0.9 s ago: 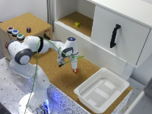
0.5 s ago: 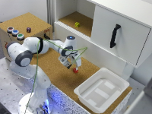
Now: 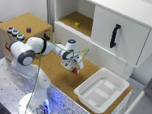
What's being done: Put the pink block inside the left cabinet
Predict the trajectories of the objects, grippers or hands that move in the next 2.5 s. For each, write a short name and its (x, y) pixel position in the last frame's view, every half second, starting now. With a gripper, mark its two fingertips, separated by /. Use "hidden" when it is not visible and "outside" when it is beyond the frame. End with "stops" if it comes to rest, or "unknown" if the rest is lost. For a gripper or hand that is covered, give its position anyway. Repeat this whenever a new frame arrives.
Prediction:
pink block: (76, 71) (76, 71) (76, 70) (76, 55) (76, 35) (80, 27)
gripper: (79, 69)/(73, 65) (79, 71)/(73, 67) (78, 69)/(75, 67) (78, 53)/(76, 51) (77, 32)/(74, 31) (81, 26)/(79, 25)

